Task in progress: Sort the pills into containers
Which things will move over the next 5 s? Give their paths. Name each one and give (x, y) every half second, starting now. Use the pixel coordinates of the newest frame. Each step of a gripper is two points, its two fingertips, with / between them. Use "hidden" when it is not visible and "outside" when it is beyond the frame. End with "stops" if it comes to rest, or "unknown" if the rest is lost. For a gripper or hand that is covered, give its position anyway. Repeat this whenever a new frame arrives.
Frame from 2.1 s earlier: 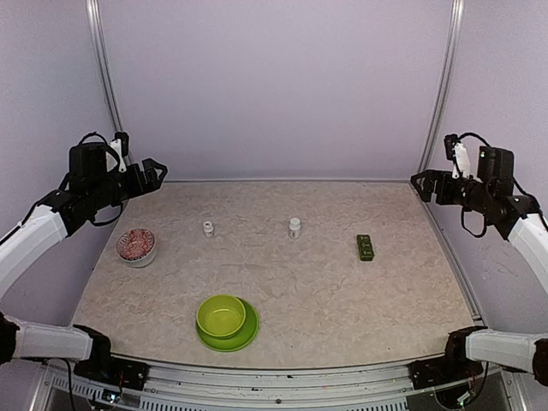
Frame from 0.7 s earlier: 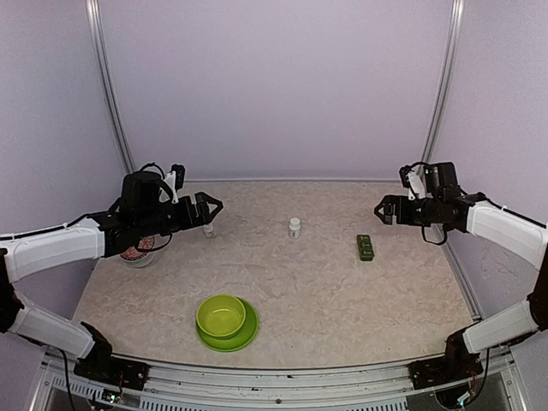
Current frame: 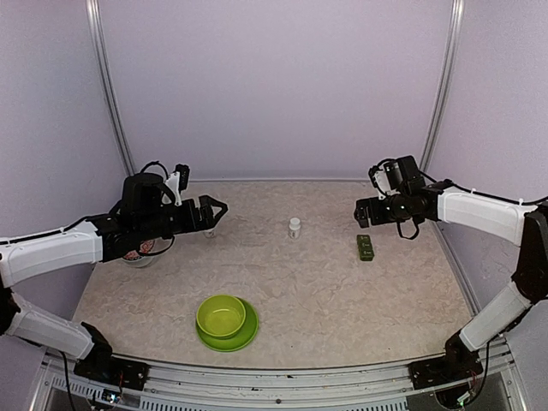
green pill organizer: (365, 247) (365, 247) (365, 247) (365, 247) (365, 247) (365, 247) (365, 247) (365, 247) (357, 248) (334, 248) (311, 249)
robot's left gripper: (200, 213)/(226, 208) (204, 220)/(230, 216) (210, 223)/(235, 221) (206, 226)/(230, 224) (208, 226)/(232, 224) (209, 226)/(233, 223) (210, 228)/(234, 226) (211, 229)/(235, 227) (211, 232)/(234, 230) (213, 234)/(236, 233) (236, 235)/(256, 237)
robot's right gripper: (355, 216)/(385, 211) (349, 224)/(379, 216) (349, 234)/(379, 228) (348, 243)/(377, 238) (349, 245)/(378, 239) (355, 250)/(380, 247) (356, 247)/(376, 244) (355, 247)/(373, 244) (357, 247)/(369, 245) (342, 245)/(353, 241) (312, 243)/(320, 234)

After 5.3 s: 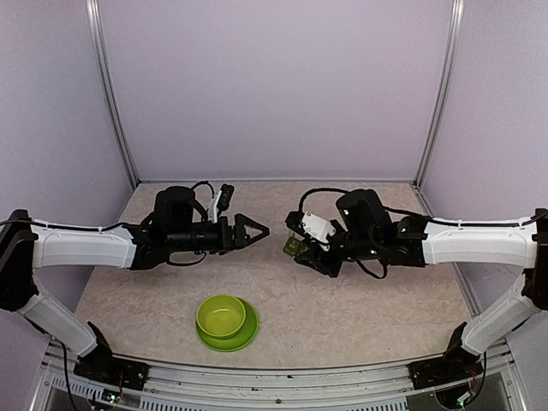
green pill organizer: (297, 249) (293, 249) (288, 248) (283, 247) hidden hidden hidden hidden hidden (295, 260) hidden
robot's left gripper: (250, 239)/(268, 232) (272, 255)/(284, 247) (283, 258)/(292, 249) (288, 255)/(292, 251) (289, 255)/(291, 252) (288, 255)/(291, 252) (286, 256)/(289, 252) (286, 257)/(288, 253) (287, 253)/(290, 249) (284, 262)/(287, 258) (284, 263)/(287, 259)
robot's right gripper: (297, 258)/(304, 244) (294, 257)/(301, 242) (292, 262)/(298, 246) (291, 263)/(297, 247) (290, 270)/(301, 244) (294, 266)/(304, 244) (293, 265)/(299, 249) (291, 263)/(302, 239) (295, 258)/(306, 235) (305, 238)/(319, 215) (291, 271)/(301, 246)

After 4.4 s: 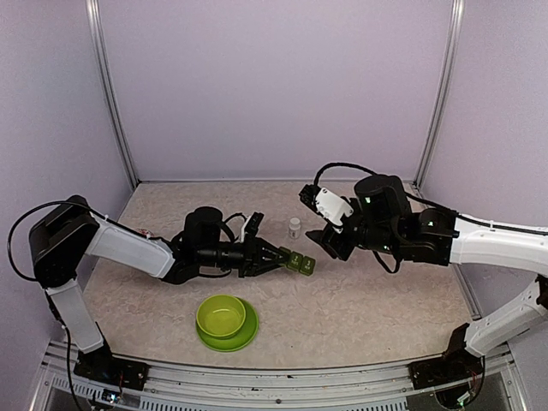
robot's right gripper: (307, 235)/(321, 213) (293, 264)/(303, 239) (290, 273)/(298, 250) (288, 269)/(292, 258) (288, 270)/(296, 248) (288, 269)/(296, 247) (290, 268)/(295, 252) (289, 269)/(297, 247) (288, 267)/(294, 247) (288, 266)/(293, 248) (282, 267)/(289, 244)

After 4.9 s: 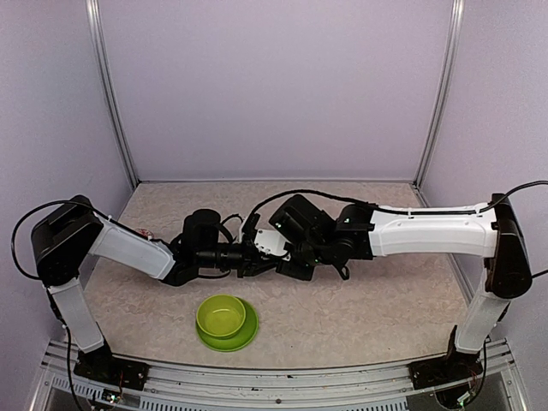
robot's left gripper: (283, 261)/(285, 257) (282, 262)/(285, 258) (282, 263)/(285, 259) (283, 263)/(286, 259) (284, 263)/(286, 259) (283, 264)/(286, 260) (282, 266)/(286, 262) (283, 266)/(286, 262) (282, 264)/(285, 260) (278, 273)/(281, 270) (277, 274)/(281, 271)
robot's right gripper: (283, 266)/(289, 244) (282, 267)/(290, 244) (284, 267)/(289, 251) (286, 268)/(294, 245) (288, 268)/(297, 245) (289, 269)/(297, 246) (287, 272)/(297, 245) (288, 273)/(298, 245) (289, 270)/(294, 255) (290, 261)/(297, 244) (291, 272)/(301, 242)

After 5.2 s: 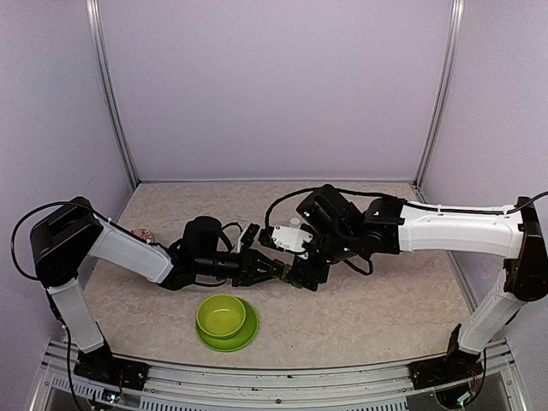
green pill organizer: (289, 273) (288, 271) (289, 271) (289, 271) (290, 272) (291, 274) (296, 271) (308, 266) (304, 261) (298, 261) (298, 261)
robot's left gripper: (278, 273)/(281, 270) (277, 272)/(281, 269) (278, 271)/(281, 267) (278, 271)/(281, 268) (278, 272)/(282, 269) (280, 274)/(283, 271) (281, 274)/(284, 271) (300, 266)/(304, 263) (292, 261)/(298, 258) (282, 260)/(294, 253) (267, 234)/(288, 222)
robot's right gripper: (286, 280)/(296, 248) (284, 280)/(295, 247) (286, 274)/(299, 240) (294, 258)/(310, 225) (297, 256)/(313, 226) (294, 263)/(309, 232) (314, 232)/(337, 205) (334, 227)/(362, 204) (335, 230)/(364, 208) (333, 231)/(362, 210) (330, 236)/(360, 215)

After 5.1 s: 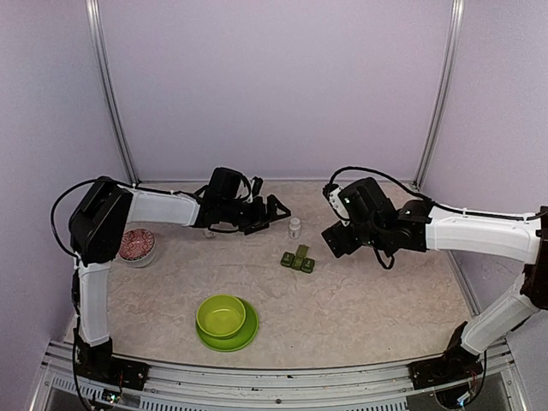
small white pill bottle: (208, 229) (208, 229) (208, 229) (208, 229) (208, 229) (208, 229) (208, 229) (208, 229) (208, 229) (212, 229) (237, 227)
robot's left gripper: (269, 225)/(289, 214) (261, 178)/(284, 168) (237, 213)/(266, 209) (272, 210)/(299, 214) (270, 210)/(295, 214) (211, 205)/(237, 206) (201, 216)/(221, 217) (199, 223)/(215, 224) (202, 225)/(213, 226) (205, 225)/(212, 225) (233, 222)/(240, 222)
robot's right gripper: (329, 235)/(359, 214) (332, 210)/(366, 196) (336, 221)/(370, 210) (341, 249)/(373, 238) (338, 247)/(369, 238) (335, 247)/(365, 236) (334, 246)/(364, 234) (332, 249)/(361, 237) (329, 250)/(358, 238) (329, 250)/(358, 238) (326, 246)/(351, 230)

